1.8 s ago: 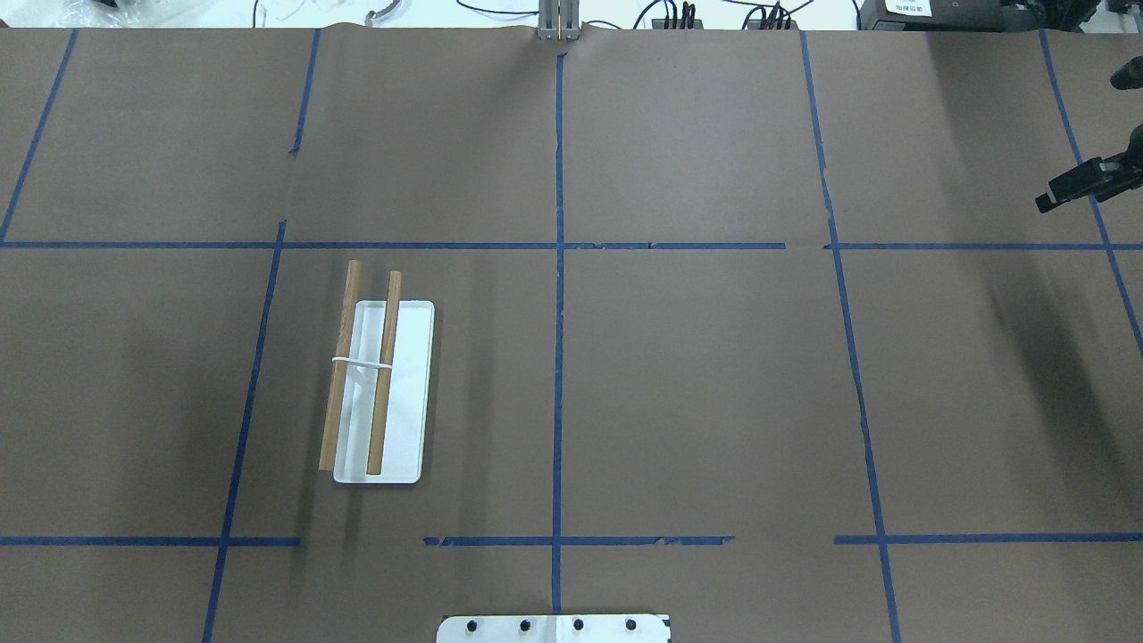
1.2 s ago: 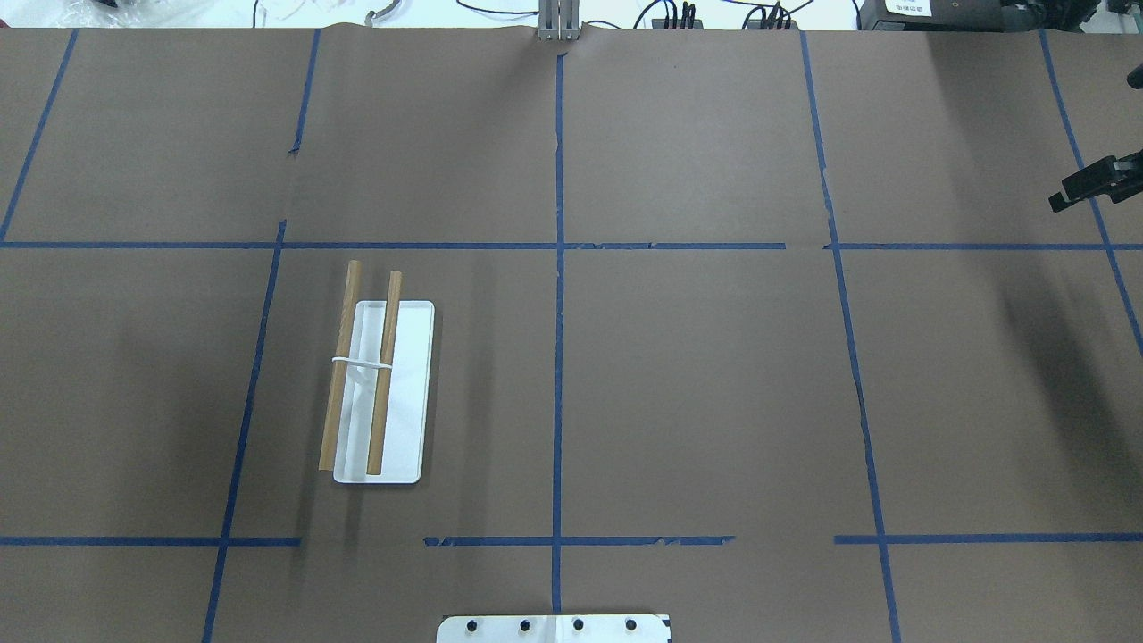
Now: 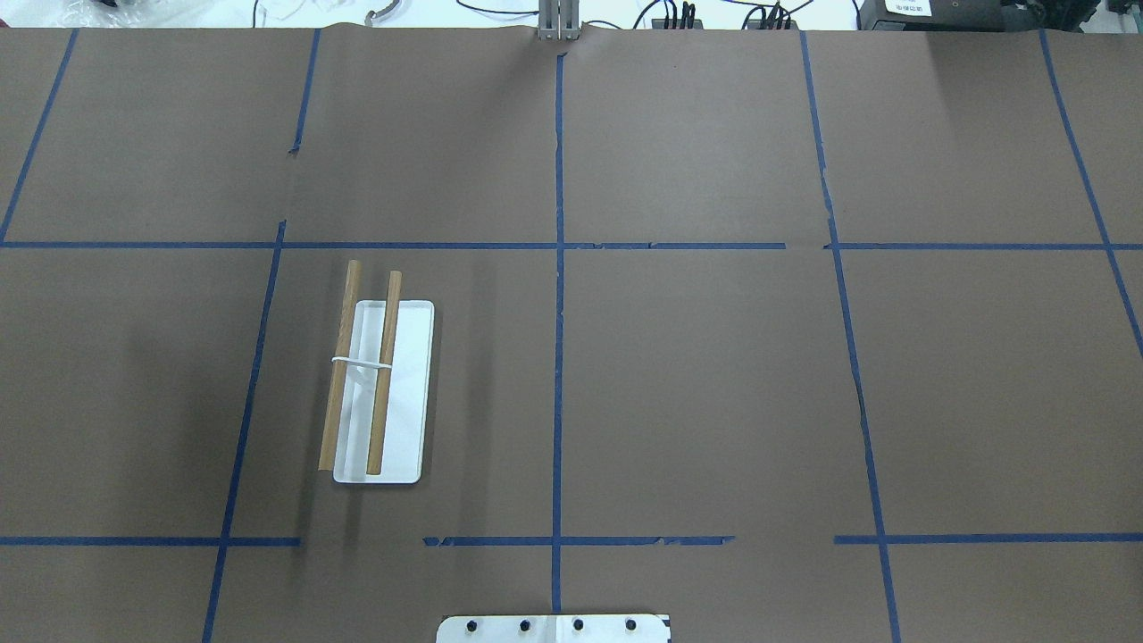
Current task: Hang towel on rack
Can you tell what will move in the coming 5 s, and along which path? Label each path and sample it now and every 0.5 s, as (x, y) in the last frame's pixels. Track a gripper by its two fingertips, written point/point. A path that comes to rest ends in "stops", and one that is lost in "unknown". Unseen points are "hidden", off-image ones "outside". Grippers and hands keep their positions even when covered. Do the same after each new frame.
purple towel: hidden hidden hidden (1120, 361) (962, 305) (760, 252) (624, 269) (536, 279) (530, 271) (524, 279) (509, 302)
robot's left gripper: outside outside outside outside (72, 156)/(124, 143) (279, 191)/(333, 151) (419, 218)/(473, 164) (450, 231)/(501, 173) (467, 243)/(512, 192) (496, 224)/(500, 218) (498, 225)/(499, 223)
robot's right gripper: outside outside outside outside (1056, 235)/(1057, 236) (764, 183)/(765, 184) (579, 210)/(581, 211) (543, 220)/(544, 221) (534, 205)/(535, 207) (525, 215)/(526, 217) (538, 210)/(566, 246)

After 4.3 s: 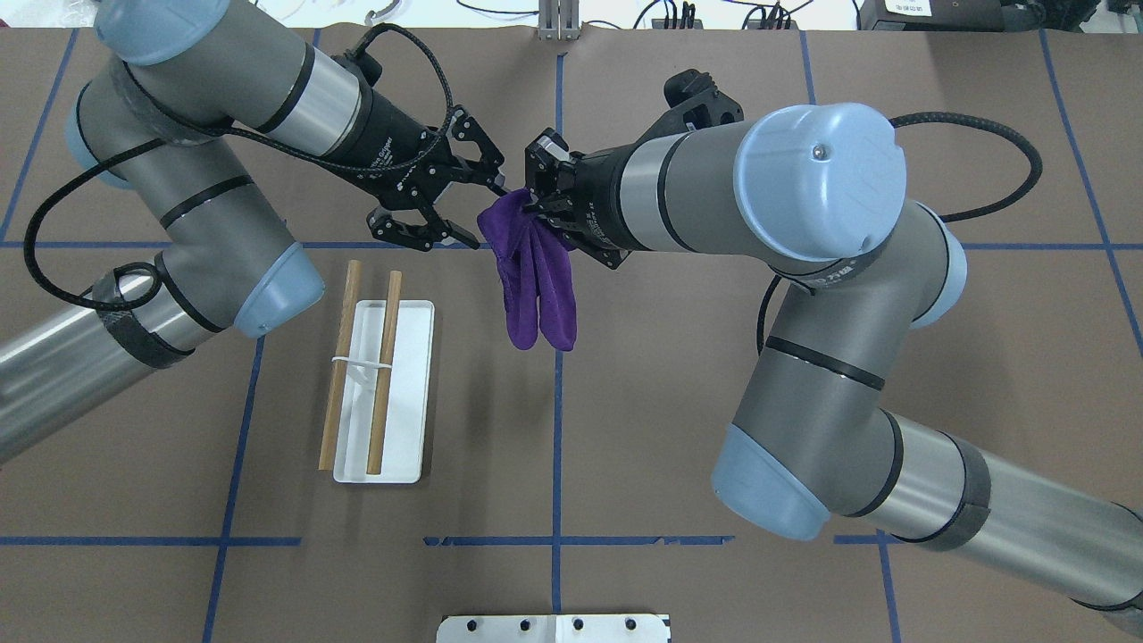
purple towel: (530, 270) (515, 293) (500, 316) (464, 356) (390, 369) (346, 365) (341, 365) (380, 366) stops
robot's left gripper: (482, 235)/(508, 206) (498, 222)/(500, 220) (482, 249)/(484, 247) (419, 321)/(421, 320) (285, 325)/(287, 323) (214, 347)/(216, 346) (198, 359)/(201, 357) (146, 368)/(174, 354) (86, 334)/(125, 327) outside/(11, 291) outside
robot's right gripper: (529, 209)/(530, 211) (523, 211)/(537, 229) (577, 213)/(626, 274) (641, 207)/(696, 264) (669, 198)/(724, 249) (674, 198)/(730, 245) (676, 198)/(734, 243) (684, 202)/(743, 243) (768, 221)/(831, 248) (935, 229)/(1005, 233) (1100, 218)/outside

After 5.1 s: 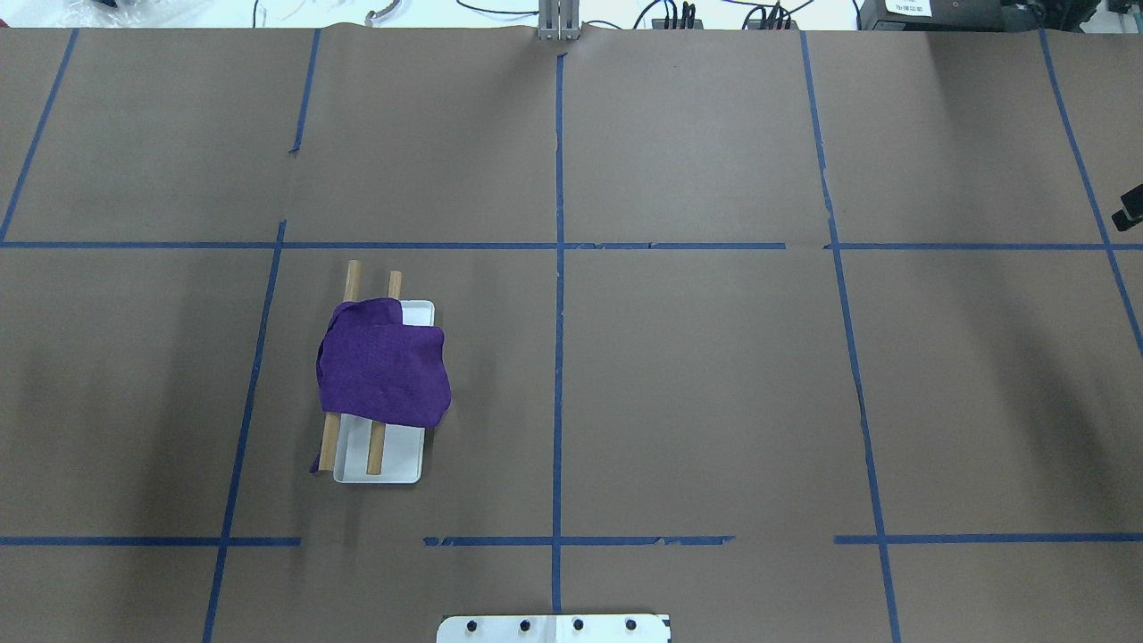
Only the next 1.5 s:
robot's right gripper: (1115, 224)/outside (1132, 245)/outside stops

